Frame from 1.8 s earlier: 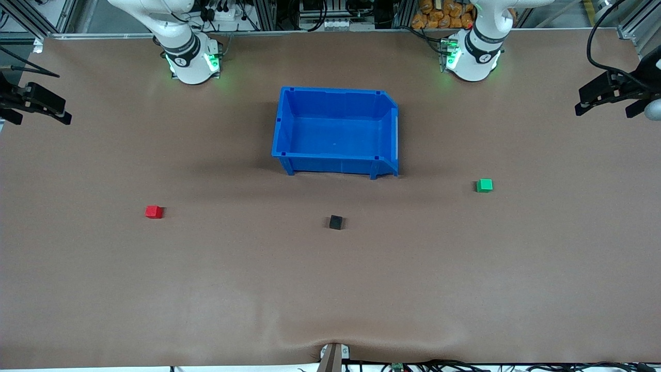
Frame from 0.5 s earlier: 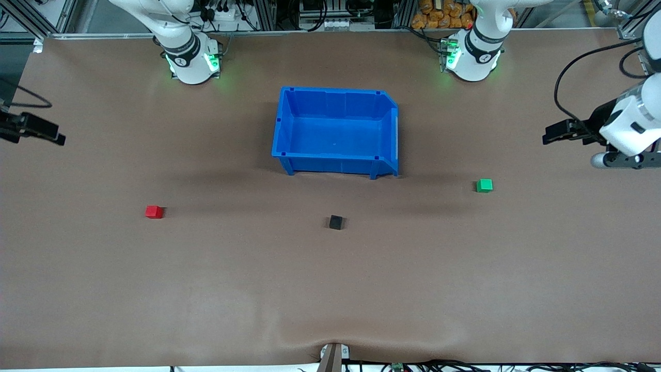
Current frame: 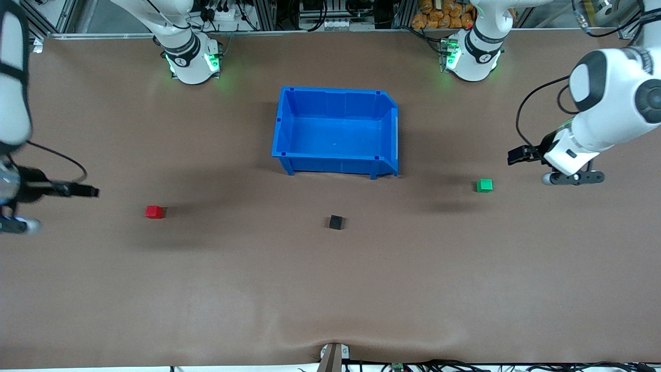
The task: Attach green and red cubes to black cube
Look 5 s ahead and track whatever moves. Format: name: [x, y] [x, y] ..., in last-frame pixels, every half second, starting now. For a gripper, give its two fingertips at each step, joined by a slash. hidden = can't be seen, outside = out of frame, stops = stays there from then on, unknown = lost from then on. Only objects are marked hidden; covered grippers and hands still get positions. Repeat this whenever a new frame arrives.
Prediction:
red cube: [154, 212] [154, 212] [154, 212] [154, 212] [152, 214] [194, 216] [249, 227] [286, 227] [317, 222] [324, 224] [324, 225]
green cube: [484, 185] [484, 185] hidden hidden [482, 186] [483, 187] [486, 201] [473, 220] [455, 239] [430, 243] [404, 236]
robot's left gripper: [511, 165]/[542, 164] [495, 175]/[523, 172] [482, 191]/[508, 188] [475, 195]/[500, 191] [475, 194]/[496, 191] [479, 189]/[490, 187] [485, 207]/[495, 201] [479, 231]/[486, 221] [457, 248]/[459, 236] [433, 250]/[432, 238] [405, 240]/[404, 228]
robot's right gripper: [71, 195]/[102, 197] [117, 216]/[142, 221] [135, 217]/[160, 221] [144, 212]/[165, 215] [152, 212]/[163, 214] [192, 213]/[199, 221] [252, 223]/[255, 235] [297, 222]/[298, 234] [323, 217]/[323, 228] [330, 218]/[330, 231] [287, 220]/[289, 250]

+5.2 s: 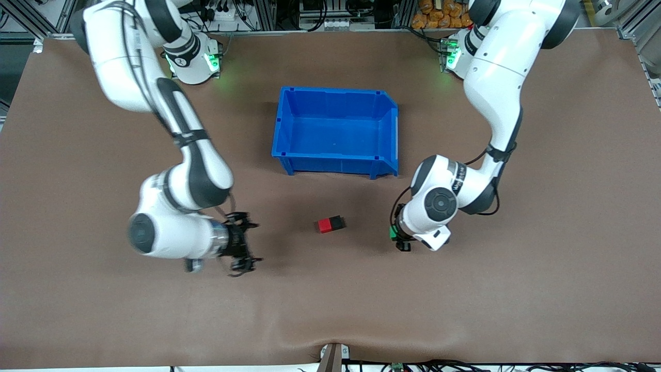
green cube: [396, 233] [369, 231] [361, 227] [353, 222] [349, 221] stops
robot's left gripper: [398, 238]/[397, 226] [371, 238]/[370, 226] [364, 233]/[362, 222] [355, 227]/[353, 215] [353, 225]/[351, 214] [347, 227]/[345, 214] [351, 237]/[349, 211] [356, 239]/[361, 212] [424, 254]/[435, 226] [481, 232]/[497, 205] [523, 196]/[554, 178]
robot's right gripper: [260, 228]/[264, 259] [152, 225]/[166, 253] [27, 164]/[62, 174] [50, 129]/[91, 132] [28, 107]/[73, 110] [30, 106]/[74, 108] [28, 109]/[74, 108] [16, 112]/[63, 109] [21, 113]/[67, 109] stops

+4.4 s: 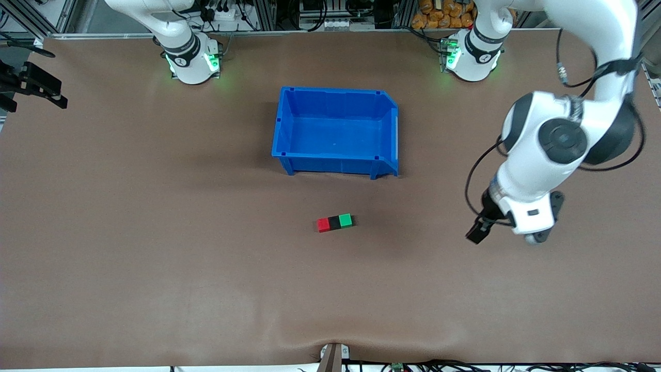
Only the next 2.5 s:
robot's left gripper: [474, 237]/[489, 209] [518, 202]/[546, 182] [536, 157]/[575, 153] [551, 130]/[595, 133] [562, 126]/[607, 128] [562, 127]/[607, 129]

